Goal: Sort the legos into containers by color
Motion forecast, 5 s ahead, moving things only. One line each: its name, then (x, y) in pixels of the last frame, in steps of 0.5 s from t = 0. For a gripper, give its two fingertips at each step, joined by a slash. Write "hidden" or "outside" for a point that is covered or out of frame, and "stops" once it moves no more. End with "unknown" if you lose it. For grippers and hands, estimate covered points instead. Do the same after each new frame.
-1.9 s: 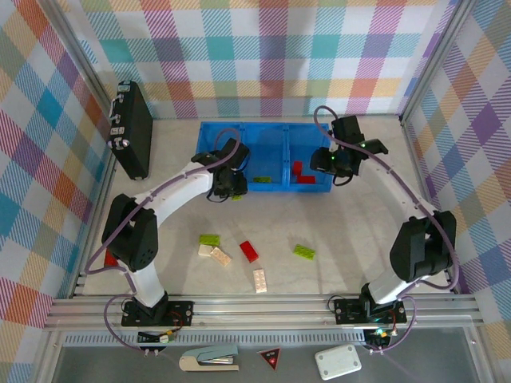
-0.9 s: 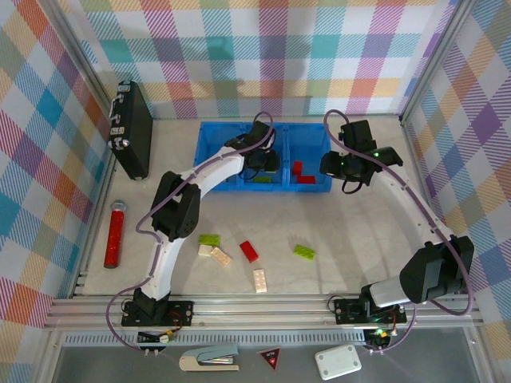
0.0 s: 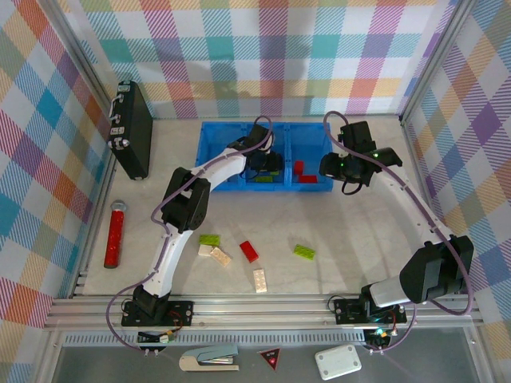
red lego brick: (249, 251) (249, 251) (249, 251) (249, 251) (249, 251) (249, 251) (249, 251) (249, 251) (248, 252) (249, 249) (260, 239)
robot's left gripper: (271, 166)/(280, 165) (269, 166)/(279, 165) (265, 156)/(275, 156) (228, 161)/(238, 159) (183, 173)/(193, 170) (171, 182)/(182, 178) (166, 187)/(178, 183) stops
robot's right gripper: (325, 169)/(339, 172) (323, 169)/(337, 172) (314, 177)/(327, 179) (288, 200)/(301, 200) (258, 219)/(271, 217) (243, 239)/(256, 235) (240, 247)/(253, 241) (241, 250)/(253, 245) (243, 251)/(252, 247) (244, 250)/(252, 246) (252, 232)/(260, 230)

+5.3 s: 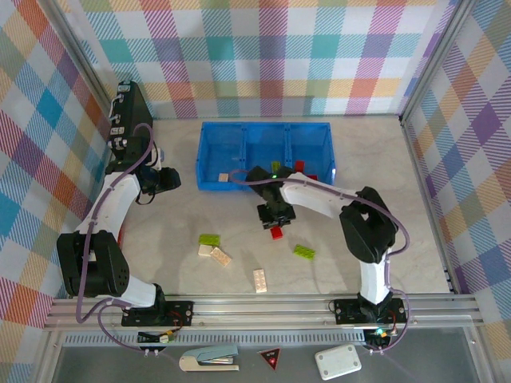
red lego brick: (275, 229) (303, 220) (314, 203) (314, 175) (312, 165) (309, 165) stops
robot's left gripper: (163, 186)/(175, 183) (163, 186)/(175, 183) (163, 186)/(175, 183) (162, 186)/(175, 182) (162, 186)/(174, 182) (162, 185)/(175, 182) (162, 184)/(174, 180) (166, 185)/(178, 181) (182, 194)/(195, 192) (191, 219)/(214, 219) (195, 232)/(219, 233)
robot's right gripper: (271, 226)/(279, 224) (308, 220)/(317, 220) (310, 193)/(318, 193) (310, 164)/(318, 165) (309, 159)/(317, 159) (304, 160)/(313, 161) (302, 160)/(313, 161) (308, 156)/(319, 157) (311, 167)/(322, 168) (311, 173)/(323, 175) (311, 175)/(323, 177)

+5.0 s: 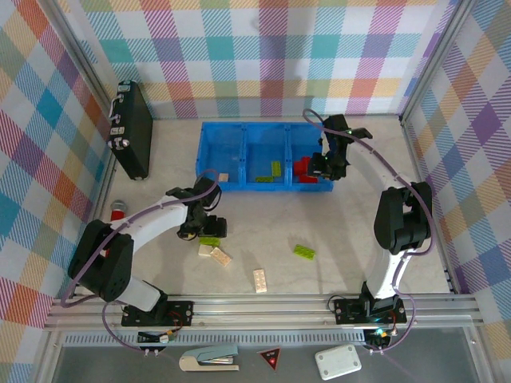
green lego brick: (209, 240) (209, 240) (209, 240) (209, 240) (214, 227) hidden hidden (264, 172) (266, 169) (267, 166) (266, 164)
robot's left gripper: (195, 234)/(219, 234) (198, 240)/(220, 240) (199, 240)/(219, 240) (200, 240)/(218, 240) (206, 228)/(223, 229) (227, 200)/(241, 208) (252, 173)/(260, 188) (263, 161)/(264, 179) (265, 154)/(266, 171) (264, 154)/(265, 173) (261, 141)/(267, 162)
robot's right gripper: (311, 175)/(323, 177) (311, 176)/(322, 177) (310, 176)/(321, 178) (310, 176)/(322, 178) (312, 174)/(324, 175) (320, 176)/(333, 176) (327, 186)/(340, 187) (332, 194)/(345, 195) (332, 194)/(345, 196) (331, 195)/(344, 197) (322, 202)/(335, 204)

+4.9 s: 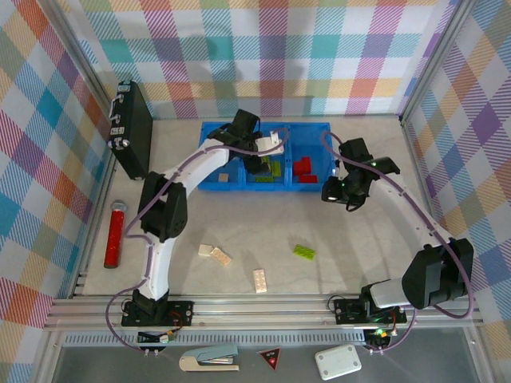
green lego brick: (304, 252) (304, 252) (304, 252) (302, 255) (298, 257) (297, 257) (298, 256) (299, 256) (298, 256) (297, 256) (288, 243)
robot's left gripper: (263, 146)/(267, 166) (241, 145)/(258, 162) (200, 153)/(225, 163) (182, 174)/(208, 181) stops
robot's right gripper: (326, 198)/(339, 200) (308, 220)/(321, 219) (295, 244)/(312, 240) (293, 258)/(311, 253) (289, 259)/(304, 256) (289, 255)/(304, 255) (288, 255)/(303, 255) (289, 255)/(303, 255) (290, 255)/(304, 255) (292, 257)/(303, 256) (284, 245)/(294, 245)

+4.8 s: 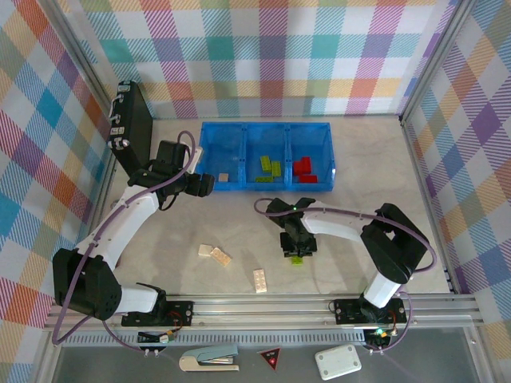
green lego brick: (296, 255) (276, 224) (265, 184) (260, 169) (258, 166) stops
robot's left gripper: (184, 175)/(207, 181) (183, 175)/(206, 181) (186, 176)/(208, 181) (188, 175)/(209, 178) (186, 175)/(207, 178) (185, 175)/(207, 178) (186, 181)/(207, 184) (202, 213)/(222, 215) (213, 234)/(232, 237) (218, 241)/(238, 245) (215, 250)/(236, 256)
robot's right gripper: (292, 255)/(301, 254) (272, 222)/(281, 221) (261, 181)/(270, 181) (257, 165)/(265, 165) (252, 166)/(260, 166) (252, 165)/(262, 164) (257, 165)/(268, 165) (268, 176)/(279, 176) (280, 187)/(292, 187) (287, 193)/(299, 193) (288, 194)/(300, 194)

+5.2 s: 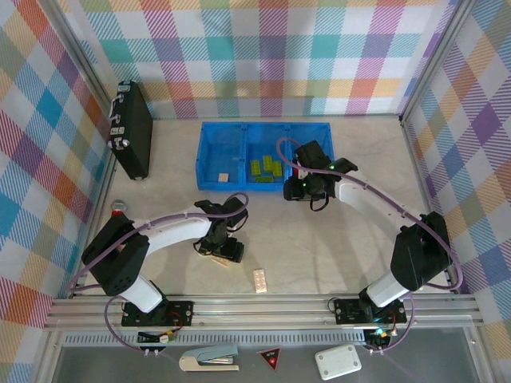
long cream lego brick: (221, 259) (222, 260) (223, 262) (228, 247) (233, 231) (233, 211) (224, 183) (219, 168) (220, 168) stops
robot's left gripper: (213, 253)/(234, 259) (214, 258)/(235, 263) (214, 258)/(234, 263) (215, 256)/(233, 261) (227, 234)/(245, 240) (227, 207)/(245, 212) (214, 177)/(232, 180) (208, 167)/(225, 169) (212, 165)/(229, 166) (214, 167)/(232, 167) (213, 161)/(232, 160)
robot's right gripper: (288, 194)/(300, 194) (288, 194)/(300, 194) (288, 195)/(300, 194) (288, 195)/(300, 195) (291, 193)/(303, 193) (308, 195)/(321, 196) (313, 197)/(326, 197) (314, 200)/(327, 201) stops

